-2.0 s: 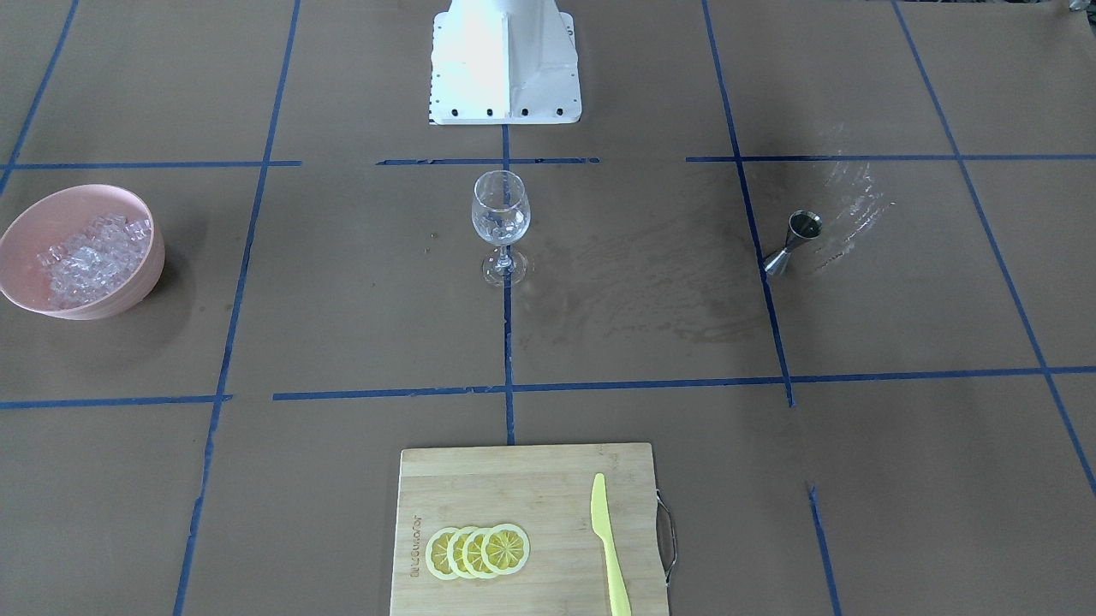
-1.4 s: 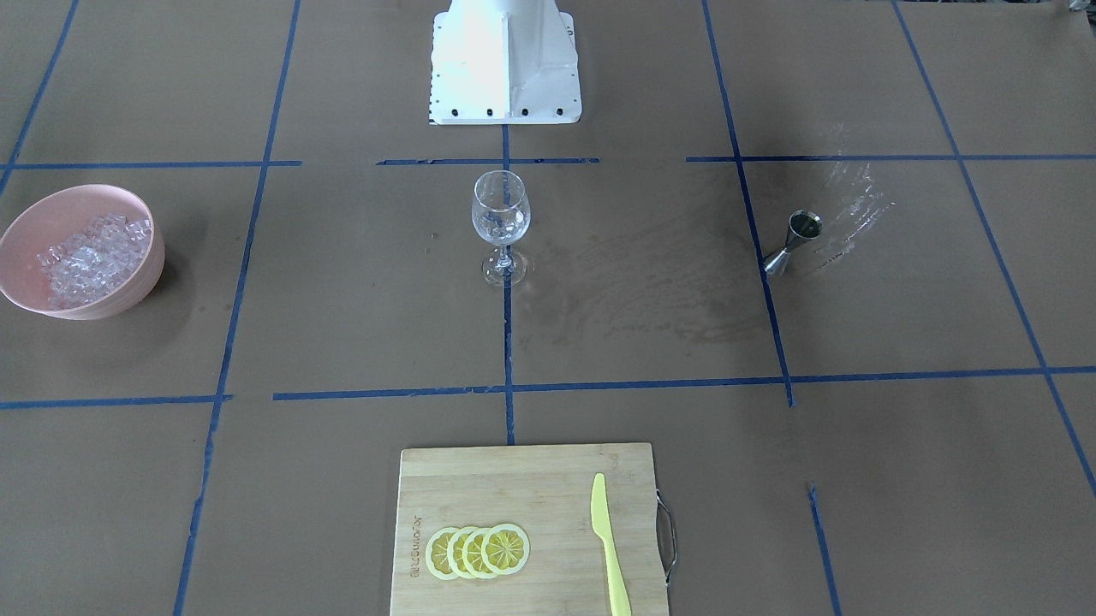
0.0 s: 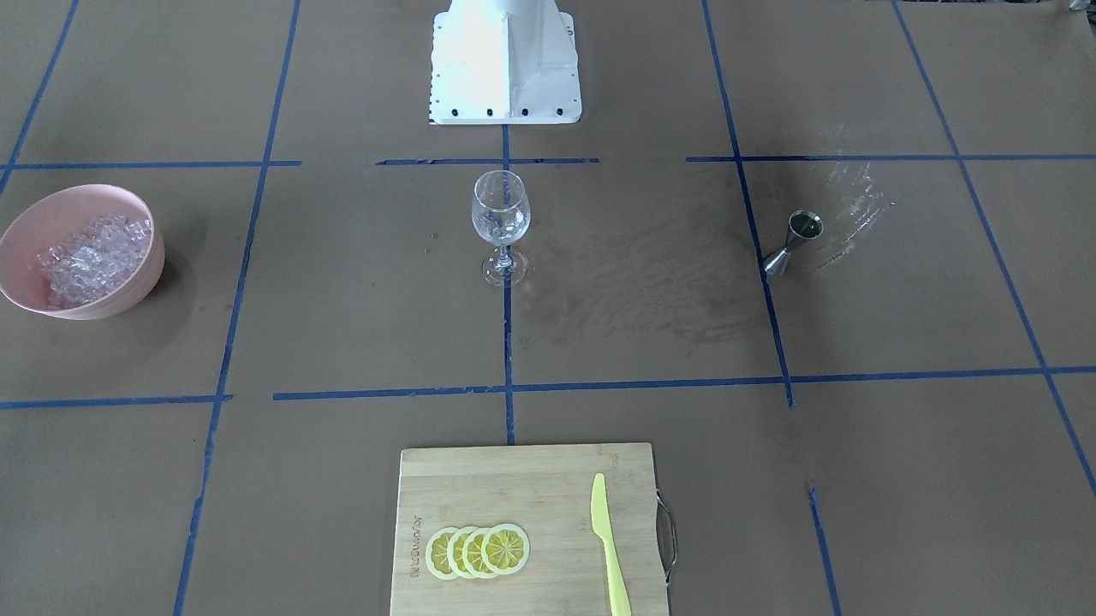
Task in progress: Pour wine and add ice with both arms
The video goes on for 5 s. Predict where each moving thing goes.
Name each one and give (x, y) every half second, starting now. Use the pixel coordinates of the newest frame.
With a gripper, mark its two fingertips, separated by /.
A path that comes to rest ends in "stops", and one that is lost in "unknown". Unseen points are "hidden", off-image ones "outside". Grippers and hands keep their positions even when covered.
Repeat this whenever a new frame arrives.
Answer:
robot's left gripper: outside outside/(1074, 241) (1010, 277)/(936, 250) (918, 263)/(851, 243) (875, 240)/(810, 228) (851, 228)/(790, 219) (845, 232)/(785, 226) (827, 244)/(769, 238) (819, 250)/(768, 246) (810, 253)/(770, 249) (805, 253)/(768, 250)

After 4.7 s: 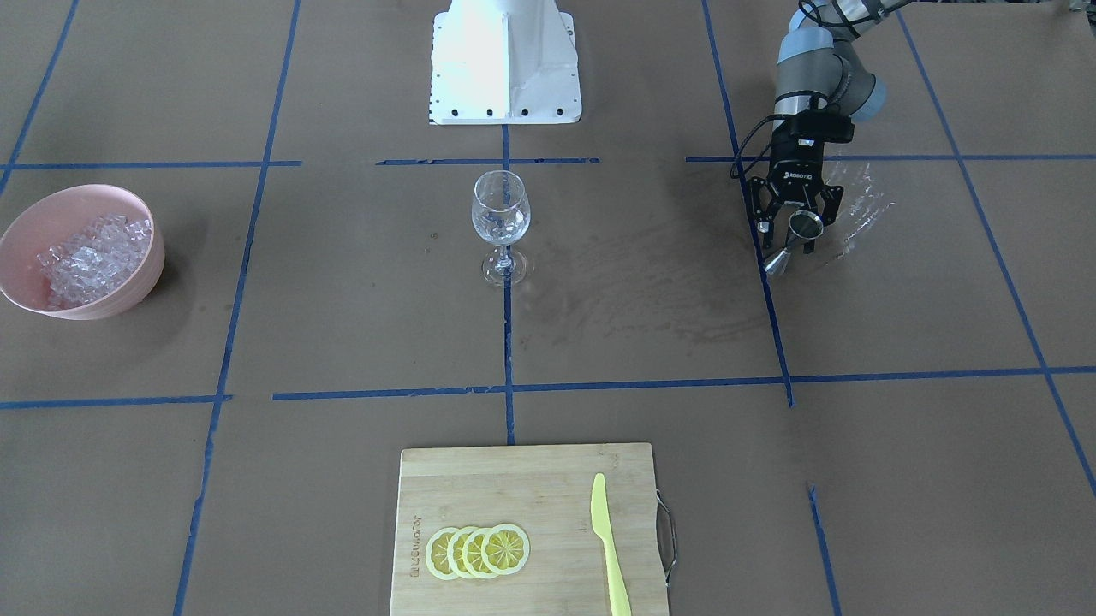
steel jigger: (793, 241) (793, 241) (793, 241) (793, 241) (792, 237) (766, 231) (730, 225) (688, 223) (643, 223) (607, 215) (585, 208)
robot's left gripper: (808, 253)/(769, 249) (805, 254)/(768, 250) (805, 255)/(771, 252) (796, 255)/(781, 253) (793, 253)/(781, 252) (779, 242)/(765, 240) (729, 235)/(715, 231) (689, 242)/(674, 238) (645, 245)/(630, 241) (614, 237)/(599, 233) (591, 230)/(576, 226)

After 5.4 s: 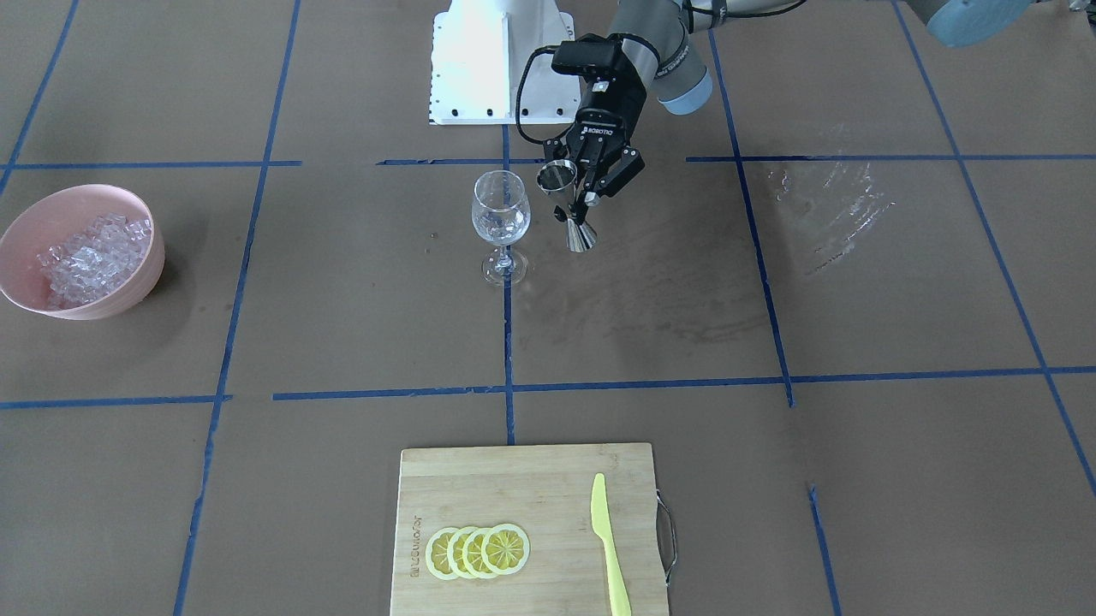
steel jigger: (567, 202) (554, 198) (549, 194) (551, 190) (553, 186) (551, 182) (549, 179) (550, 176) (562, 164) (580, 155) (637, 161)
robot's left gripper: (576, 223)/(562, 221) (563, 221)/(550, 220) (553, 208)/(543, 209) (553, 202)/(545, 205) (560, 198)/(554, 203) (558, 194)/(555, 200) (554, 191)/(554, 199) (553, 187)/(553, 195) (564, 172)/(560, 180) (587, 168)/(580, 176) (647, 172)/(638, 179)

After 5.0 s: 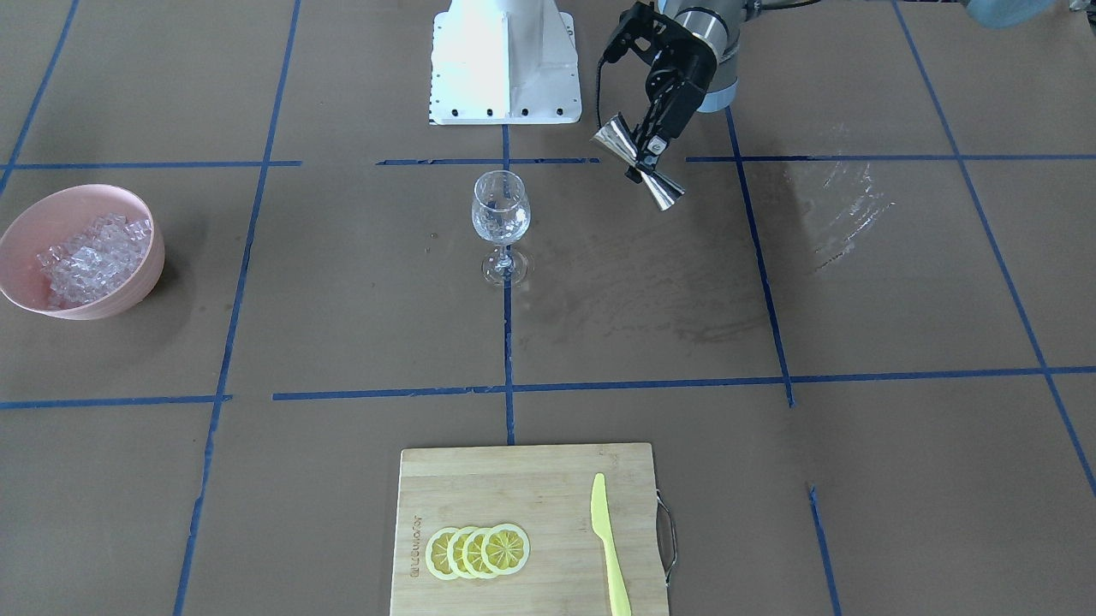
steel jigger: (637, 161) (680, 167) (723, 173) (763, 182) (782, 206) (800, 231) (810, 240) (814, 239) (814, 238) (805, 239) (796, 240)
robot's left gripper: (647, 172)/(638, 179) (741, 171)/(730, 176) (767, 175)/(752, 174) (764, 201)/(750, 198) (769, 230)/(755, 224) (789, 253)/(776, 247) (823, 263)/(809, 259) (828, 262)/(814, 258) (811, 257)/(797, 253) (798, 256)/(785, 252) (795, 255)/(783, 252)

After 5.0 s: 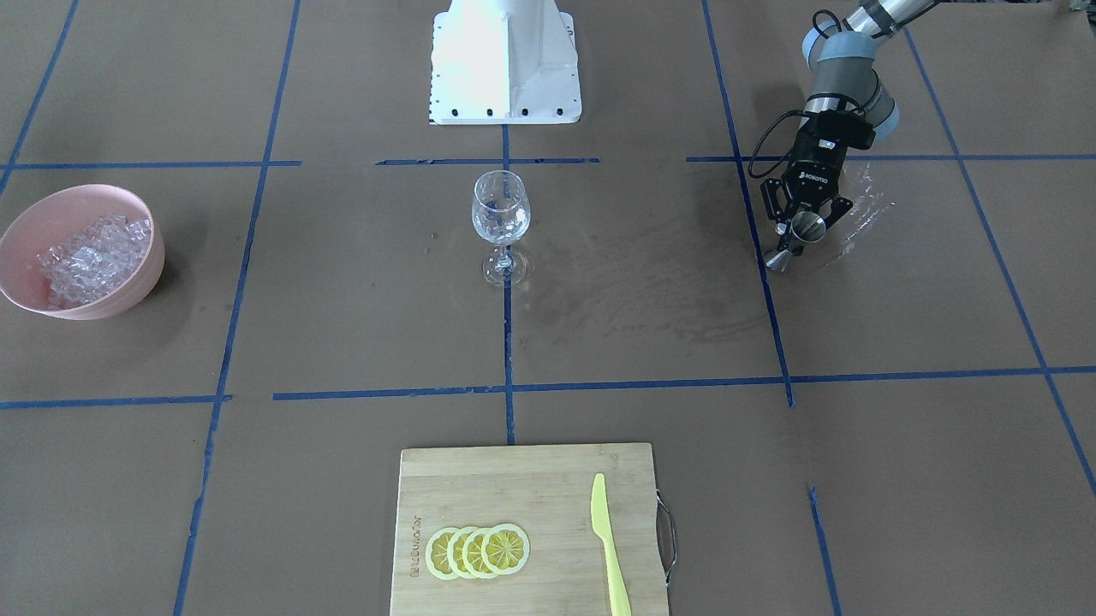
robot's left gripper: (795, 255)/(783, 252) (795, 256)/(782, 252) (795, 256)/(781, 252) (802, 257)/(774, 249) (817, 252)/(762, 237) (821, 243)/(764, 227) (841, 232)/(778, 213) (903, 264)/(830, 242) (1017, 323)/(933, 298) outside/(1094, 300) outside

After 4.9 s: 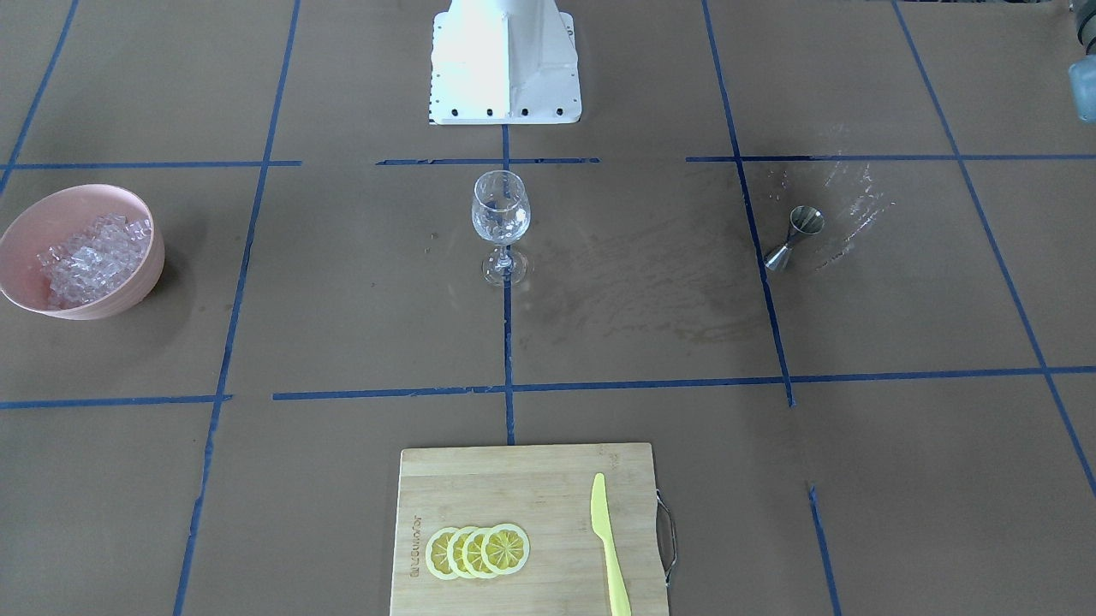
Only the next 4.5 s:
clear ice cube: (82, 260) (82, 260) (82, 260) (82, 260) (82, 260) (82, 260) (82, 260) (82, 260) (108, 260) (153, 260)
robot's right gripper: outside outside outside (51, 254)/outside (84, 254)/(26, 257) (107, 264)/(62, 262) (104, 265)/(66, 262) (104, 266)/(76, 264) (113, 259)/(98, 259) (163, 261)/(147, 264)

